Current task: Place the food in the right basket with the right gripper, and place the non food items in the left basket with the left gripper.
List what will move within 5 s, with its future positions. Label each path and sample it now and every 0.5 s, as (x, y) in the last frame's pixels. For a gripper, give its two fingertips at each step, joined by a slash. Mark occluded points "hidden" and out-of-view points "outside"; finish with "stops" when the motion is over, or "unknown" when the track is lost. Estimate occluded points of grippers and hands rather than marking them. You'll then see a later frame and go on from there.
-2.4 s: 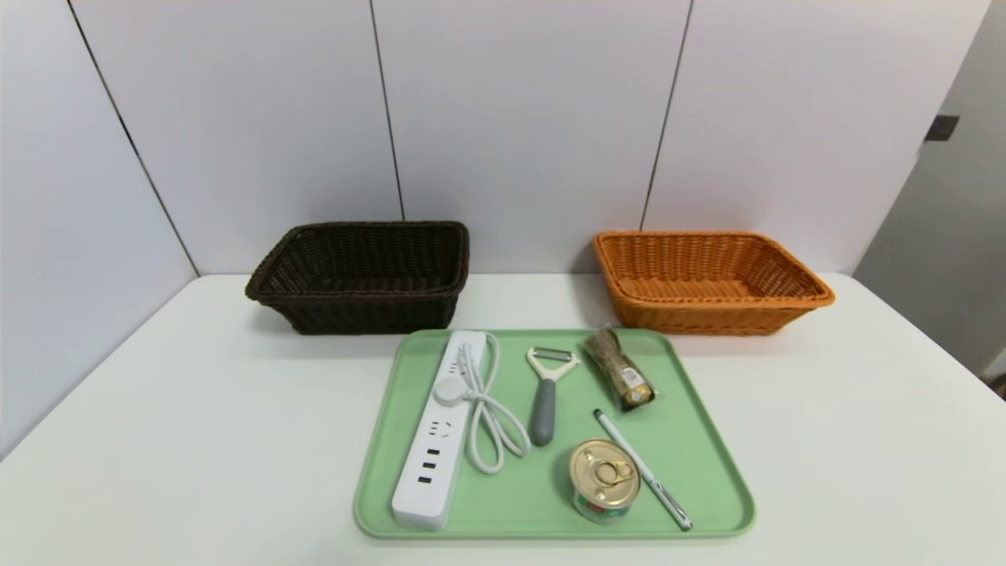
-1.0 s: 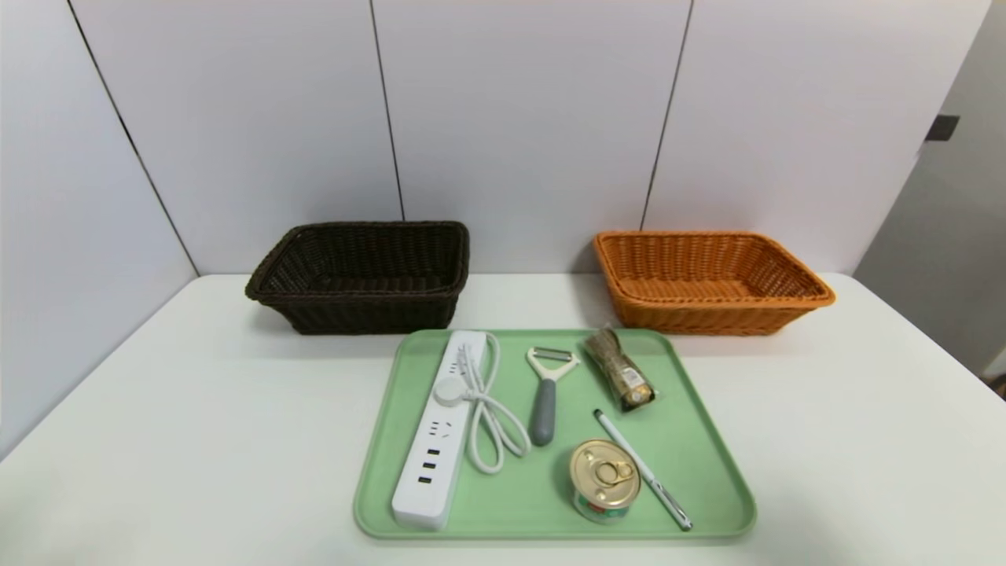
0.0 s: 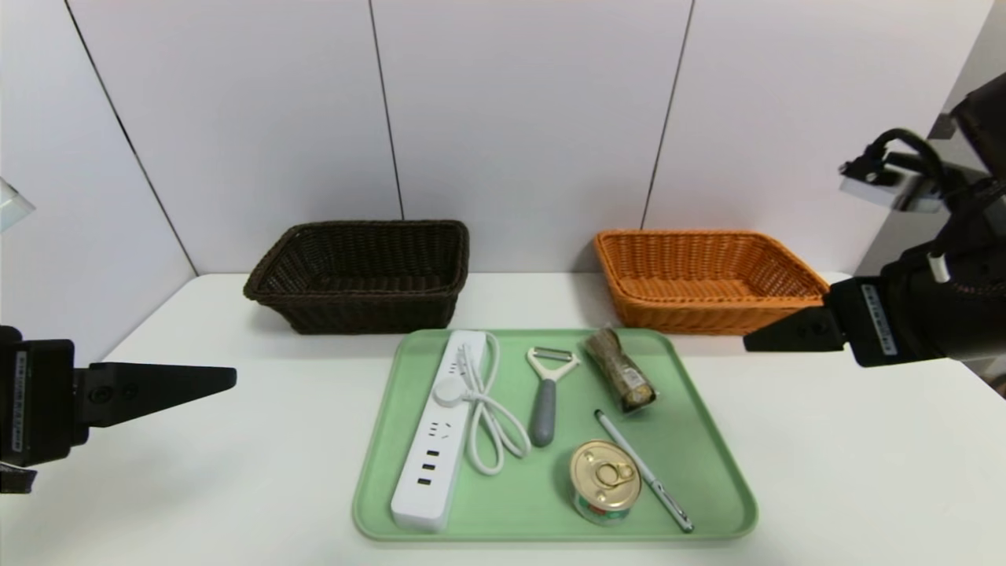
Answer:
gold-wrapped snack packet: (619, 368) (619, 368) (619, 368) (619, 368) (619, 368) (625, 368) (619, 334) (630, 308) (654, 289) (677, 270) (676, 278)
robot's left gripper: (121, 375)/(212, 368) (161, 380)/(254, 377) (169, 368)/(264, 366) (170, 357)/(265, 354) (168, 353)/(262, 350) (166, 350)/(261, 347) (164, 348)/(259, 344) (164, 335)/(258, 330) (173, 310)/(261, 301) (181, 316)/(268, 308) (190, 308)/(275, 288)
robot's right gripper: (775, 332)/(870, 325) (667, 386)/(752, 363) (603, 367)/(681, 350) (586, 370)/(657, 357) (590, 377)/(644, 367) (618, 373)/(625, 371) (620, 362)/(627, 360) (619, 230)/(626, 231) (688, 206)/(694, 208) (686, 249)/(691, 251) (674, 238)/(710, 251)

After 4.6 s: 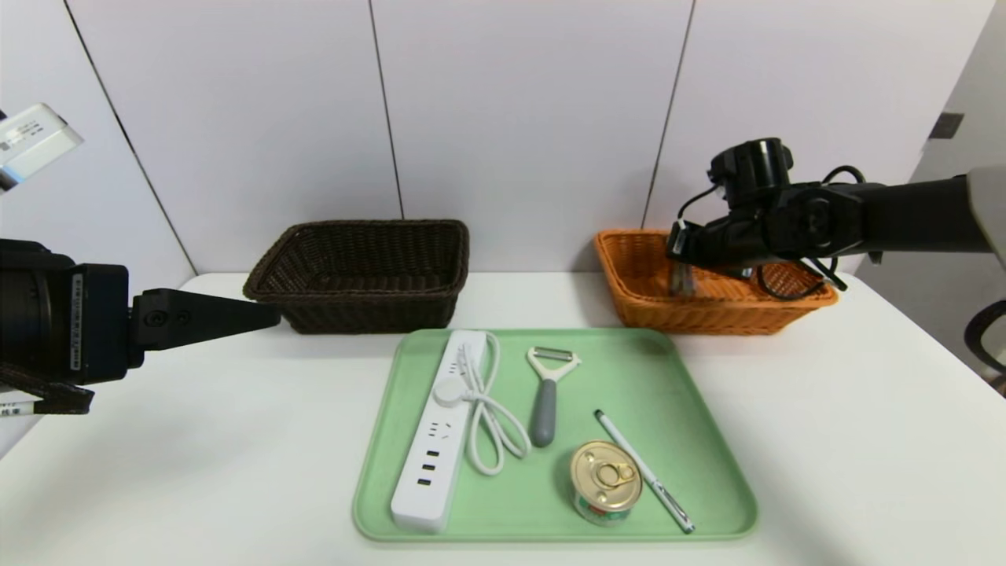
robot's left gripper: (182, 319)/(269, 311) (192, 308)/(276, 288) (197, 319)/(281, 303) (176, 365)/(261, 355) (144, 403)/(227, 399) (134, 420)/(216, 419) (130, 426)/(213, 426) (132, 433)/(216, 436) stops
robot's right gripper: (682, 254)/(691, 257) (676, 230)/(716, 246) (659, 207)/(714, 235) (637, 333)/(737, 354) (709, 445)/(833, 431) (686, 471)/(801, 445) (641, 524)/(741, 483) (646, 557)/(729, 472) outside/(733, 491) (611, 548)/(693, 478) (615, 538)/(696, 473)

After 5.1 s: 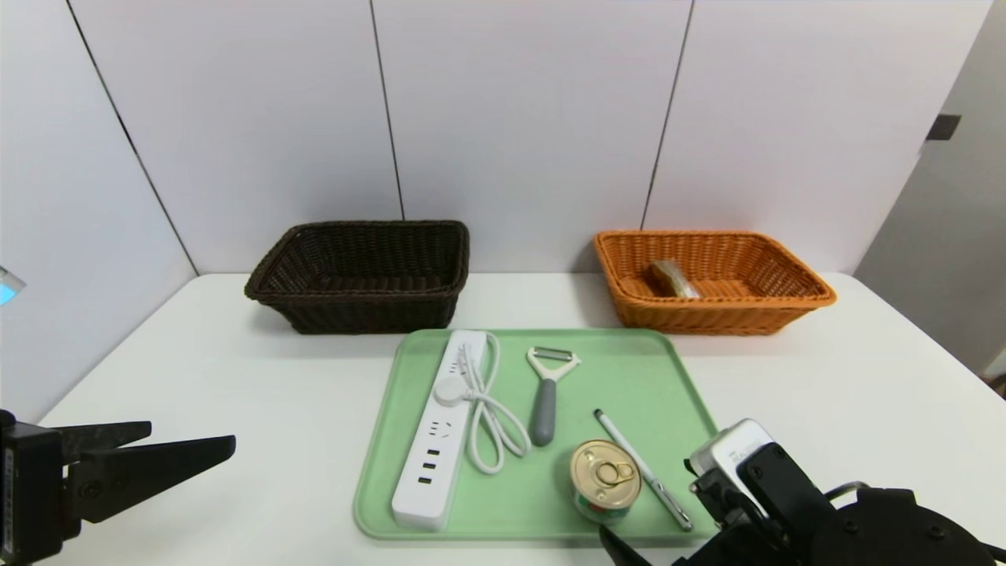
food can with gold lid: (605, 480) (605, 480) (605, 480) (606, 480) (606, 478) (603, 463) (598, 413) (644, 253) (694, 197) (701, 225) hidden
robot's left gripper: (137, 434)/(221, 442) (137, 435)/(221, 444) (137, 434)/(222, 444) (139, 438)/(224, 448) (140, 441)/(224, 451) (142, 444)/(227, 455) (144, 450)/(228, 462) (150, 452)/(234, 465) (159, 453)/(243, 468) (163, 455)/(248, 468) (170, 450)/(254, 463)
robot's right gripper: (613, 536)/(695, 472) (602, 525)/(685, 465) (592, 500)/(673, 451) (588, 502)/(669, 454) (571, 497)/(651, 450) (589, 490)/(633, 463) (574, 439)/(619, 416) (620, 250)/(668, 244) (688, 195)/(731, 196) (690, 226)/(727, 229) (699, 243)/(735, 247)

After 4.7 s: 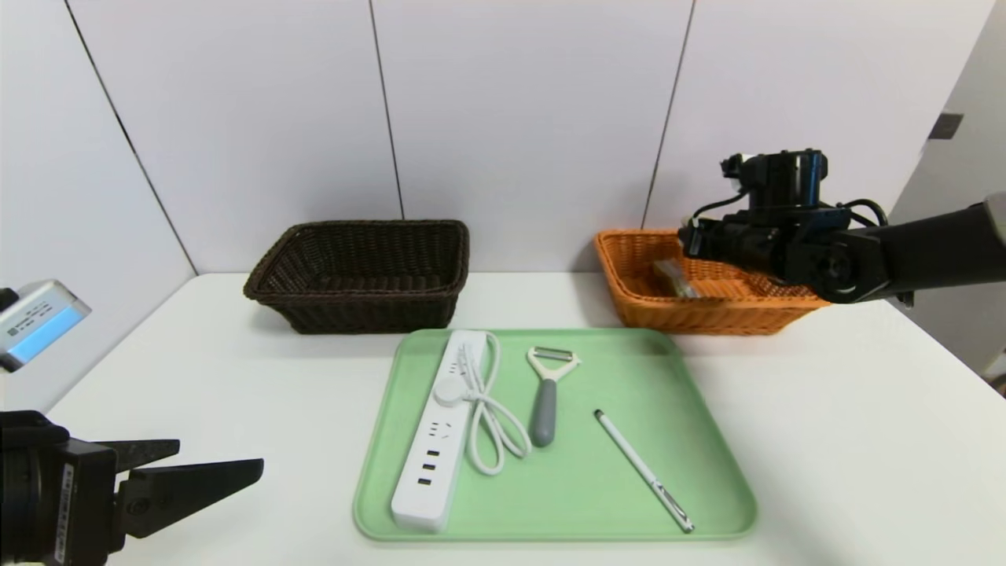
robot's left gripper: (166, 453)/(250, 466) (172, 450)/(257, 462) (176, 441)/(261, 452) (179, 411)/(263, 419) (174, 410)/(257, 419) (157, 418)/(239, 430) (153, 425)/(234, 438) stops
robot's right gripper: (693, 234)/(729, 237) (697, 245)/(736, 249) (690, 241)/(746, 246) (704, 200)/(778, 205) (715, 299)/(801, 293) (666, 384)/(756, 357) (645, 440)/(728, 404) (615, 474)/(691, 433) (601, 482)/(675, 442) (600, 486)/(674, 446) (605, 485)/(670, 450)

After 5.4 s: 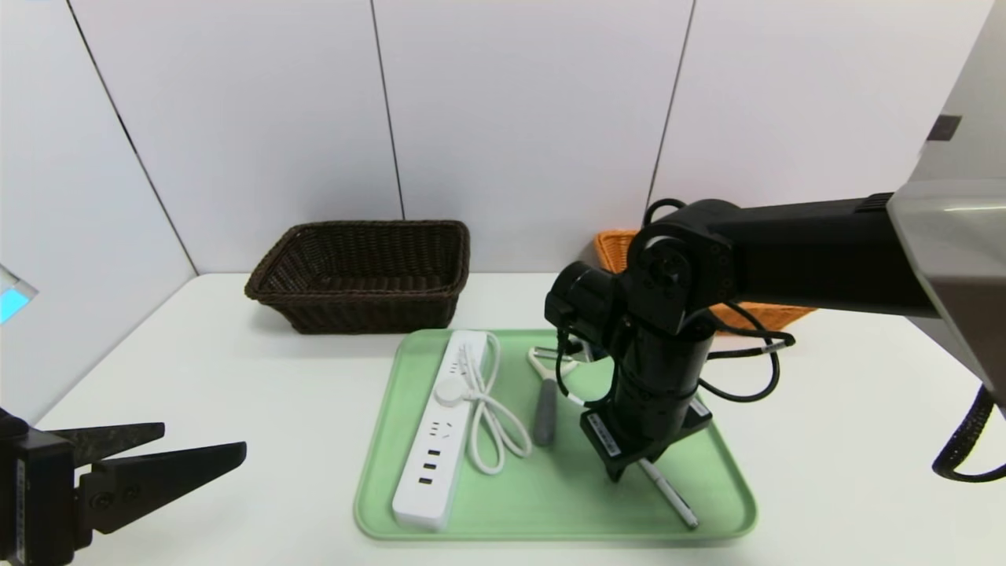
white and silver pen: (648, 467) (617, 442) (531, 307) (482, 218) (451, 194) (426, 230) (424, 251) (425, 254) (427, 253) hidden hidden
robot's left gripper: (151, 435)/(233, 449) (147, 442)/(229, 456) (145, 452)/(227, 469) (146, 456)/(228, 474) (147, 464)/(229, 483) (147, 473)/(230, 496) (146, 478)/(229, 502) (148, 475)/(230, 500) (147, 475)/(229, 499) (146, 476)/(229, 502) (148, 461)/(231, 484)
robot's right gripper: (622, 478)/(655, 461) (623, 452)/(626, 450) (536, 317)/(539, 316) (483, 209)/(486, 209) (452, 189)/(455, 189) (423, 220)/(426, 220) (423, 238)/(426, 237) (425, 246)/(427, 245) (424, 246)/(427, 246) (411, 253)/(440, 244) (402, 237)/(458, 219)

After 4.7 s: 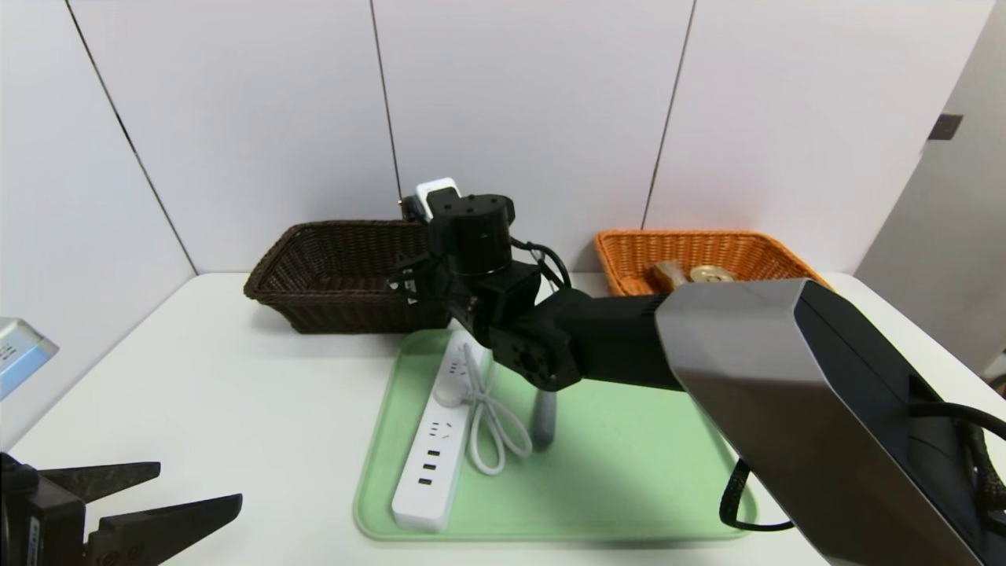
robot's left gripper: (146, 477)/(228, 502) (157, 430)/(239, 449) (218, 341)/(301, 347) (329, 341)/(416, 344) (348, 346)/(436, 352) (349, 351)/(439, 359) (400, 383)/(509, 384) (492, 393)/(599, 370) (520, 408)/(615, 373) (514, 392)/(611, 402) (524, 374)/(612, 404)
robot's right gripper: (406, 255)/(445, 242) (423, 224)/(483, 201) (554, 218)/(627, 199) (666, 307)/(759, 308) (710, 308)/(813, 296) (749, 319)/(854, 303) (816, 352)/(934, 336) (854, 355)/(978, 351) (867, 349)/(991, 353) (872, 351)/(995, 356) (876, 348)/(1000, 355)

